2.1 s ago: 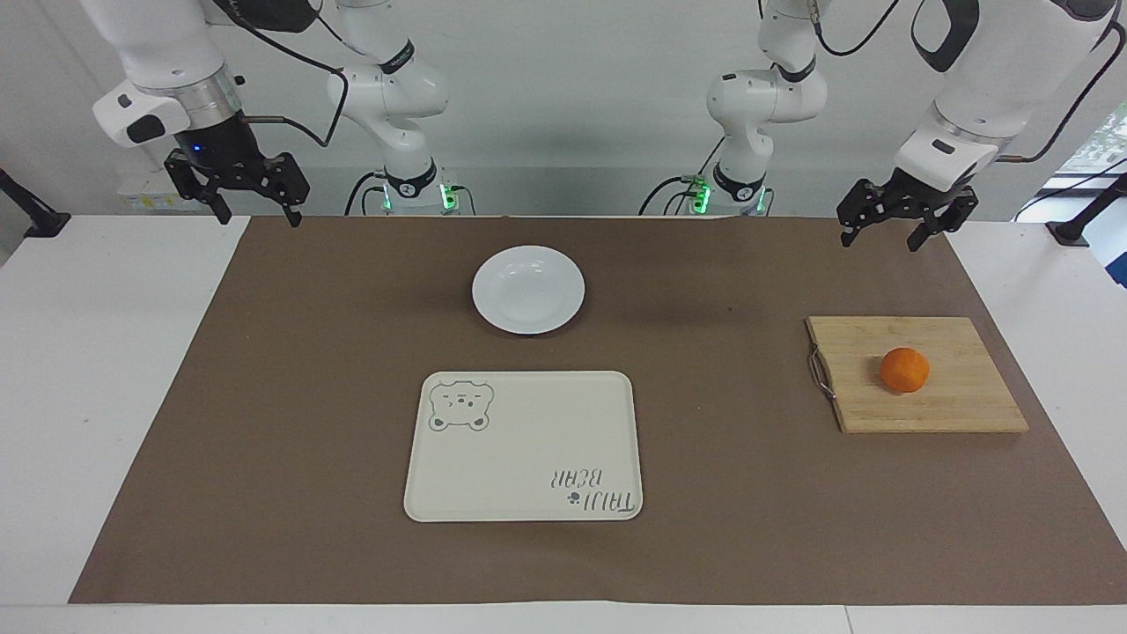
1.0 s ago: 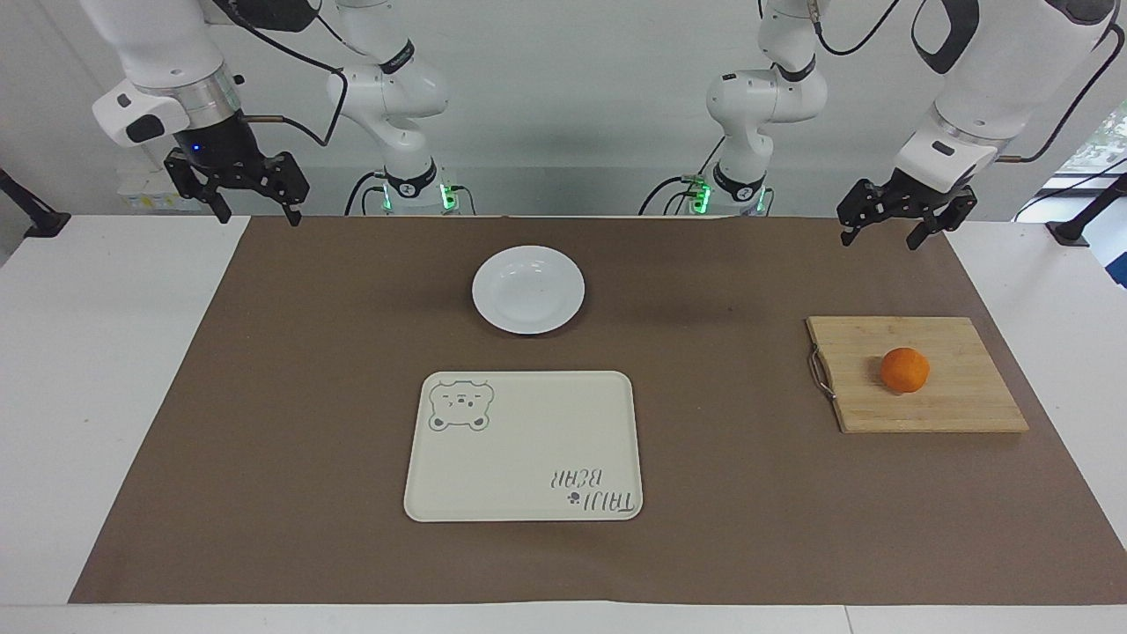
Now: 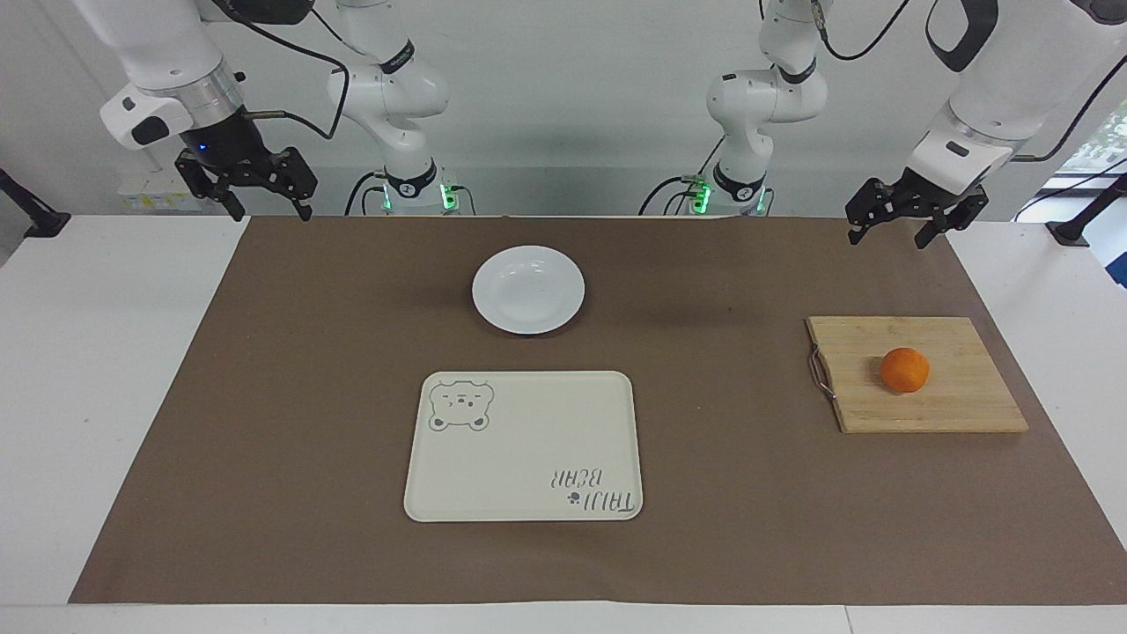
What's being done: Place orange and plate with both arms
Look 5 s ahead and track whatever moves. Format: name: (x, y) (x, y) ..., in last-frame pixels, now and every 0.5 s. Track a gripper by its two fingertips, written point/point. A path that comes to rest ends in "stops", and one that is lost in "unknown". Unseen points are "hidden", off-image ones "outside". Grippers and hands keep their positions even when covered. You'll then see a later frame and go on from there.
robot's left gripper: (858, 240)/(921, 242) (865, 241)/(928, 242) (867, 241)/(929, 242) (870, 242)/(932, 243) (870, 242)/(932, 243) (884, 243)/(947, 247) (908, 256)/(972, 262) (933, 272)/(998, 280) (952, 284)/(1018, 293) (946, 325)/(1008, 334) (909, 360)/(963, 370)

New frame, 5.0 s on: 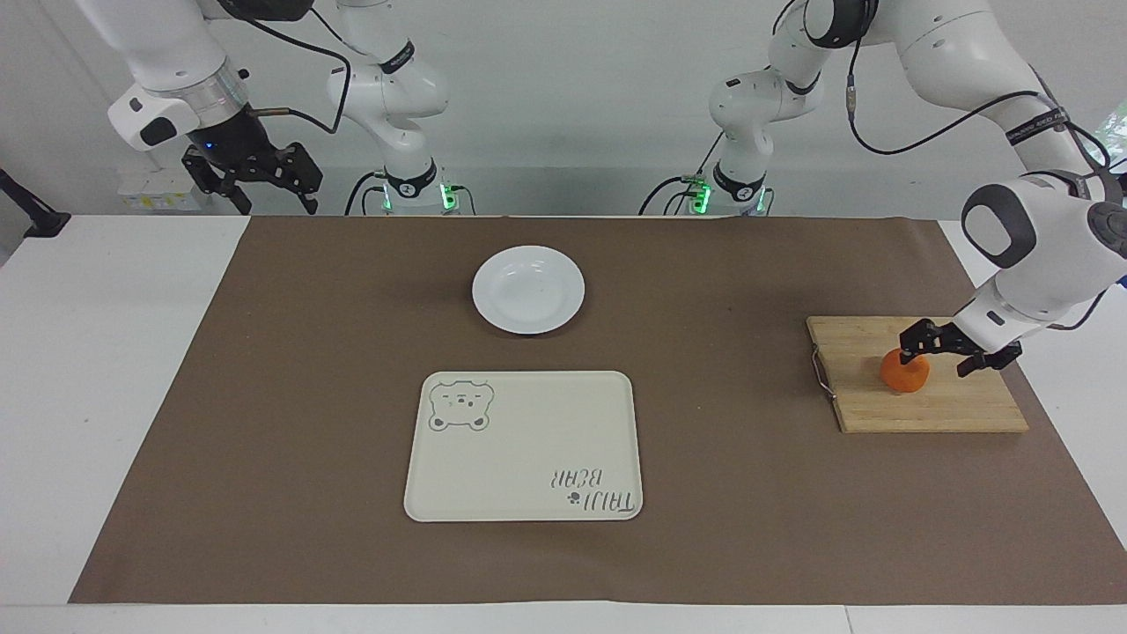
orange: (905, 370) (905, 370) (906, 370) (914, 370) (939, 346) (910, 308) (843, 293) (743, 276) (707, 272) (602, 276) (555, 279)
robot's left gripper: (910, 360)/(964, 370) (891, 367)/(942, 376) (891, 372)/(932, 379) (908, 368)/(950, 373) (927, 337)/(973, 337) (915, 295)/(962, 292) (817, 299)/(863, 292) (717, 287)/(762, 279) (618, 285)/(659, 278) (547, 293)/(584, 285) (518, 291)/(551, 284)

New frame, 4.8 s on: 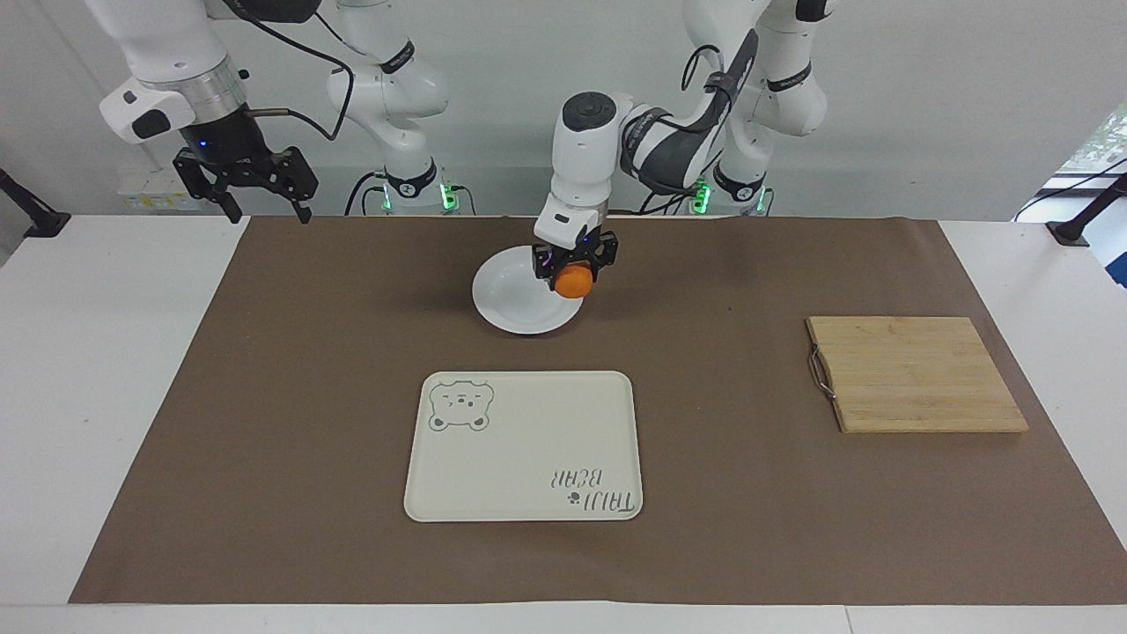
orange: (574, 278) (532, 280) (527, 282) (527, 280) (527, 280) (527, 280) (527, 280) (527, 280) (527, 280) (535, 279) (541, 283)
robot's left gripper: (533, 290)/(568, 283) (511, 292)/(545, 285) (524, 289)/(569, 281) (604, 320)/(653, 312) (727, 335)/(781, 332) (811, 302)/(871, 306) (836, 265)/(899, 269) (841, 264)/(904, 266) (842, 254)/(904, 255) stops
robot's right gripper: (240, 218)/(304, 218) (255, 220)/(320, 219) (293, 229)/(352, 221) (353, 231)/(402, 215) (398, 267)/(437, 245) (439, 291)/(474, 271) (454, 294)/(484, 276) (469, 298)/(495, 281) (482, 295)/(507, 279) (494, 292)/(500, 288) (497, 294)/(499, 292)

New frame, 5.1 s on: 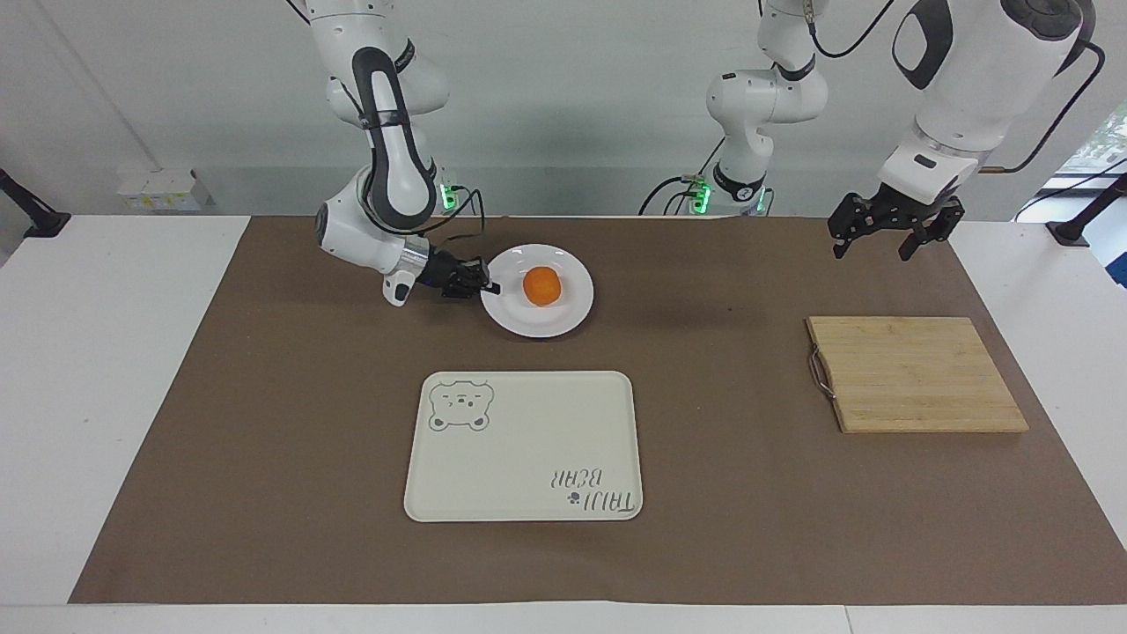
orange: (542, 285) (544, 289) (536, 315) (522, 373) (520, 394) (529, 401) (552, 410) (564, 416) stops
white round plate: (537, 291) (537, 296) (541, 334) (546, 381) (544, 409) (541, 427) (540, 433) stops
robot's right gripper: (496, 296)/(498, 295) (494, 305)/(495, 303) (497, 333)/(498, 332) (498, 374)/(500, 373) (500, 412)/(502, 411) (491, 419)/(493, 418) (489, 425)/(491, 425) (483, 426)/(503, 421) (455, 422)/(490, 416) (400, 411)/(448, 403) (328, 358)/(381, 359)

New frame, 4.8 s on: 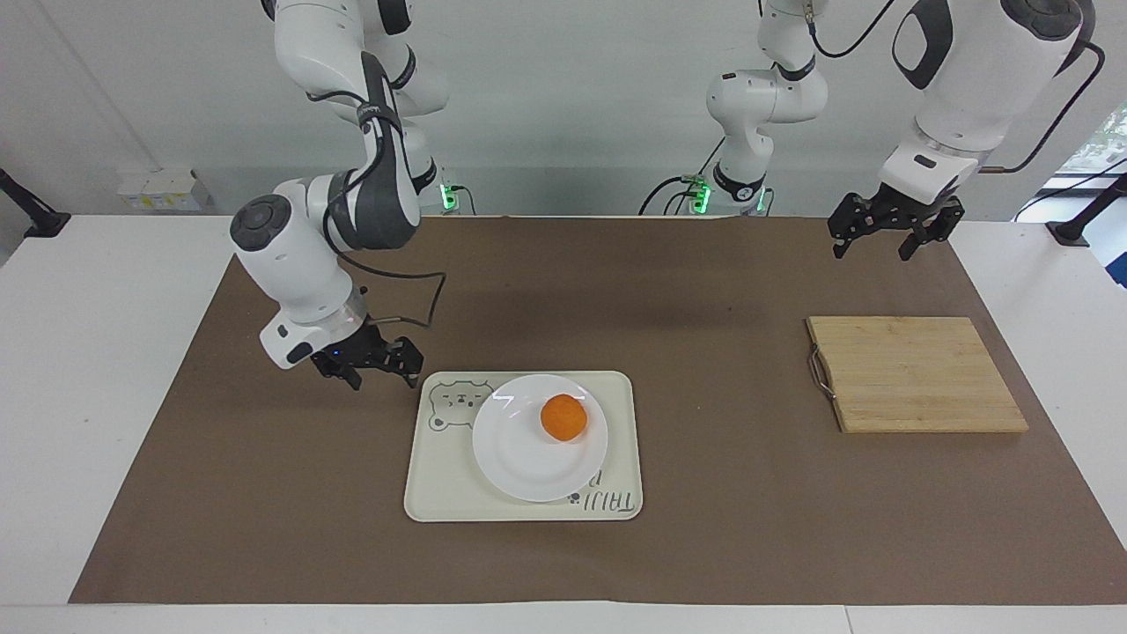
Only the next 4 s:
robot's right gripper: (361, 385)/(413, 384) (282, 323)/(338, 326) (252, 251)/(311, 254) (246, 214)/(309, 217) stops

